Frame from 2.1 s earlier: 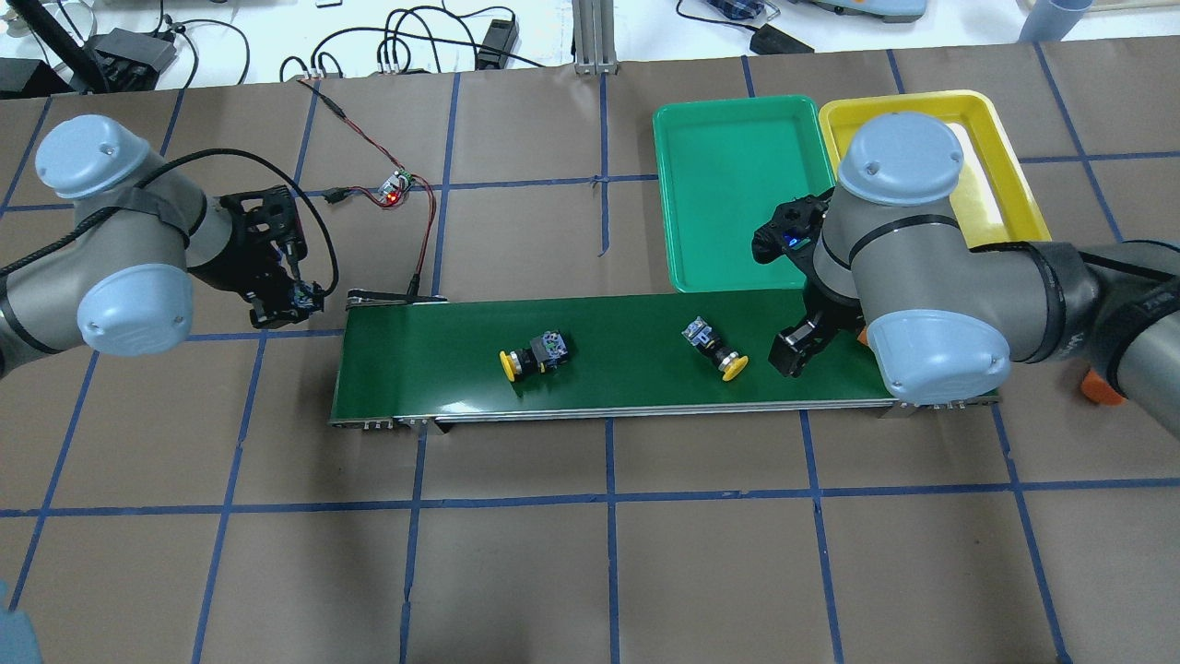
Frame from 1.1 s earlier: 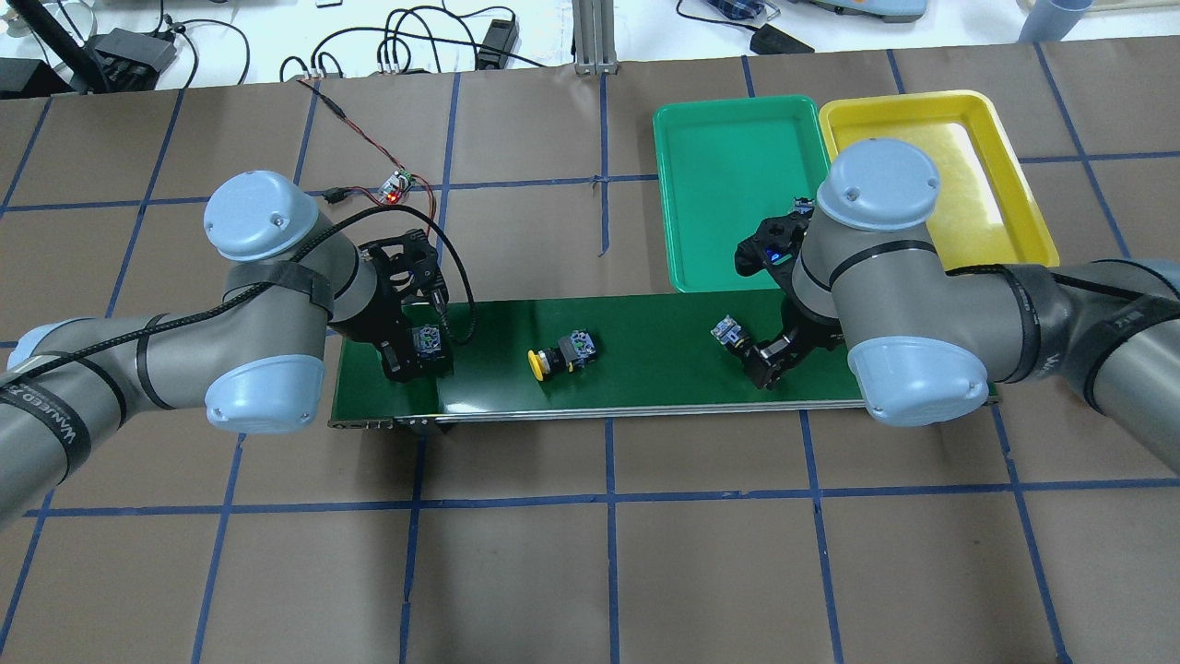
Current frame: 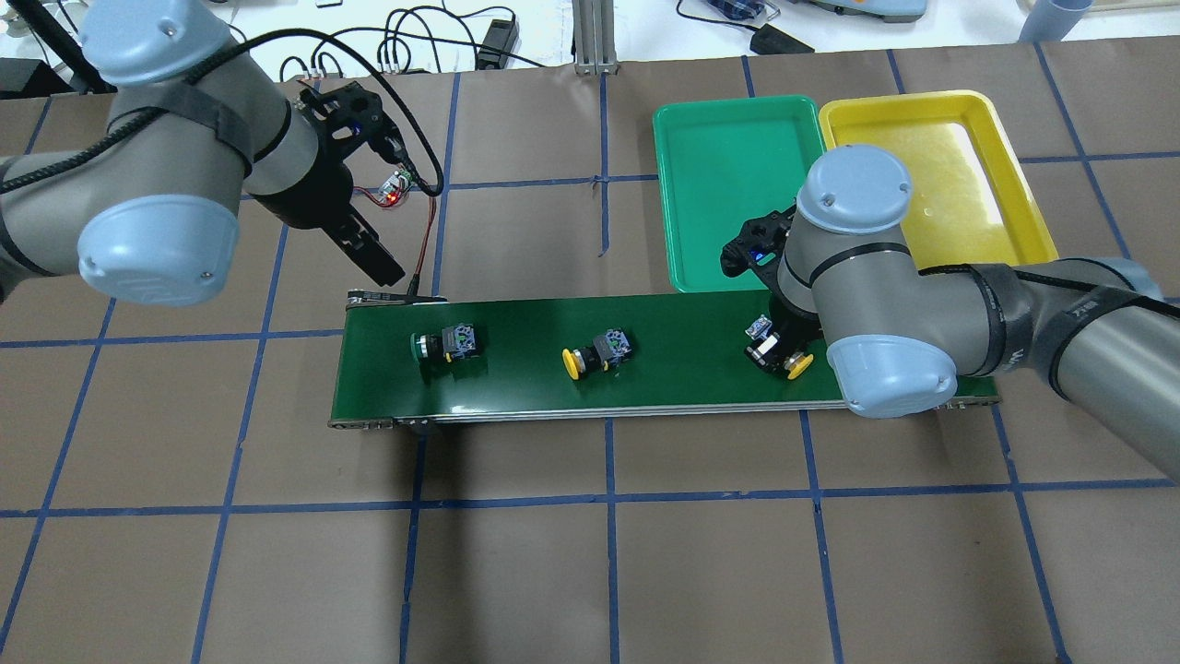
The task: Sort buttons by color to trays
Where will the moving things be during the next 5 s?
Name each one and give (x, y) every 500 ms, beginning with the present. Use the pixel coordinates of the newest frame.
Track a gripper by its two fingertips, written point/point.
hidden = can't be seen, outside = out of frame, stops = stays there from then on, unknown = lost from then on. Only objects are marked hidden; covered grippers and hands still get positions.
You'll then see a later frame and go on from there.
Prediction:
yellow push button: (778, 347) (796, 287) (798, 220) (843, 180) (910, 182) (949, 205) hidden hidden (959, 210) hidden (959, 210)
yellow push button: (597, 354) (612, 352) (628, 352) (646, 351) (663, 350) (678, 350) (695, 349) (711, 349) (726, 349) (743, 347) (758, 347)
green push button: (446, 343) (461, 343) (476, 343) (492, 342) (508, 341) (525, 341) (540, 340) (556, 339) (571, 339) (587, 338) (603, 338)
robot's left gripper: (353, 227)/(396, 278) (292, 224)/(356, 248) (300, 236)/(383, 243) (295, 225)/(387, 223) (302, 225)/(393, 221) (304, 228)/(395, 223) (301, 234)/(393, 229) (301, 233)/(393, 229) (301, 241)/(393, 237) stops
robot's right gripper: (772, 366)/(800, 345) (791, 310)/(810, 296) (792, 221)/(811, 208) (829, 184)/(848, 174) (920, 205)/(940, 196) (922, 208)/(970, 188) (887, 254)/(940, 221) (872, 340)/(909, 290) (861, 357)/(892, 304) (845, 356)/(861, 296) (801, 359)/(794, 297)

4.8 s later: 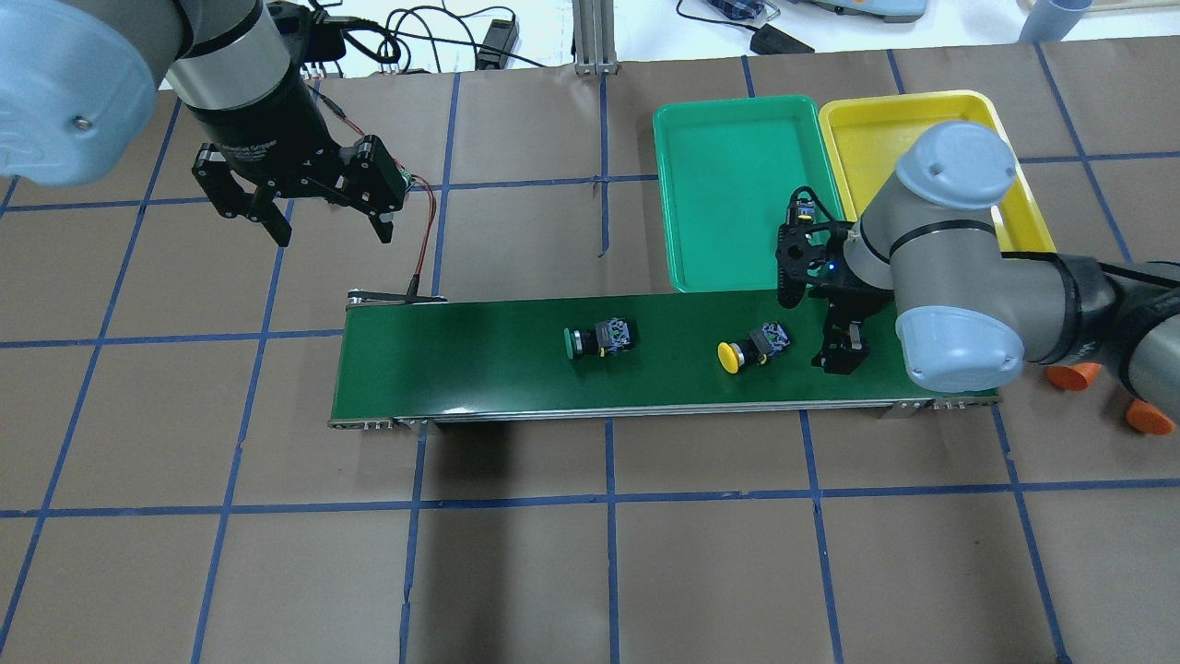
yellow push button: (754, 347) (766, 345) (780, 333) (823, 271) (861, 226) (892, 196) (875, 204) (872, 201) hidden hidden hidden
green push button: (597, 338) (614, 338) (628, 338) (642, 336) (657, 336) (672, 336) (689, 335) (704, 334) (718, 334) (733, 334) (747, 334)
robot's right gripper: (819, 359)/(817, 297) (788, 356)/(777, 298) (794, 342)/(789, 313) (835, 293)/(833, 265) (886, 218)/(886, 192) (906, 213)/(907, 188) (911, 229)/(919, 175) (867, 288)/(882, 232) (833, 349)/(839, 284) (802, 358)/(789, 293) (781, 352)/(764, 292)

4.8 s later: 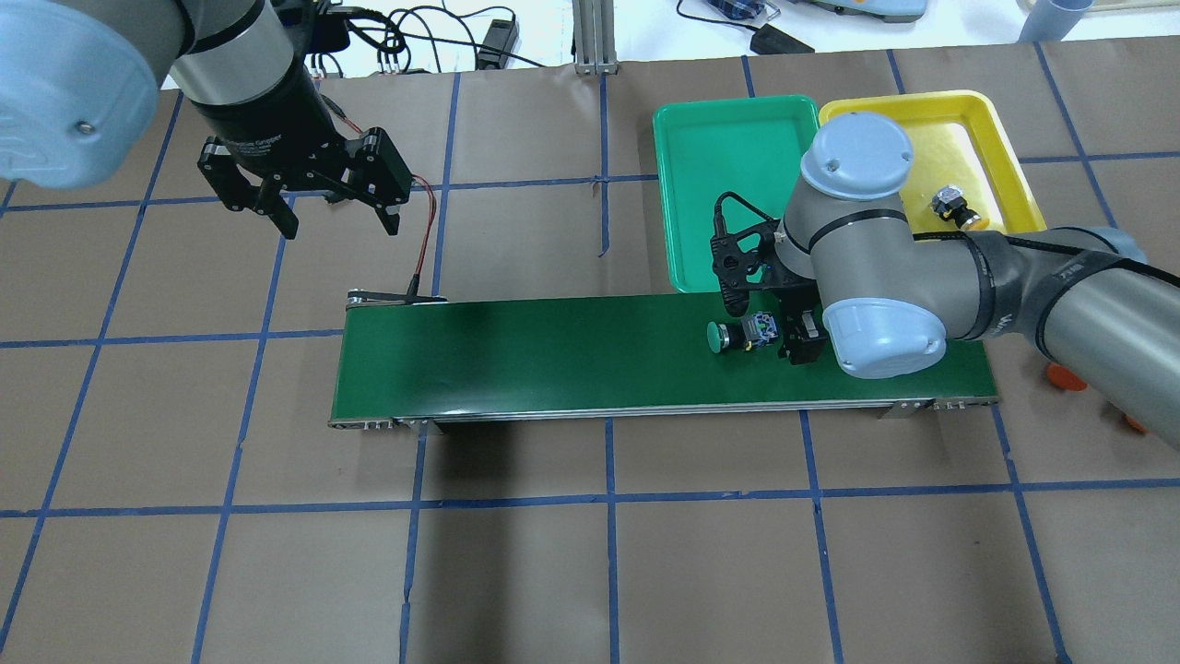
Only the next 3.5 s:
green push button: (743, 334) (755, 334) (760, 283) (765, 226) (761, 240) stops
robot's right gripper: (787, 351)/(770, 289) (777, 352)/(762, 300) (776, 315)/(768, 288) (777, 236)/(772, 211) (775, 239)/(771, 187) (785, 208)/(808, 144) (804, 200)/(883, 154) (785, 182)/(886, 178)

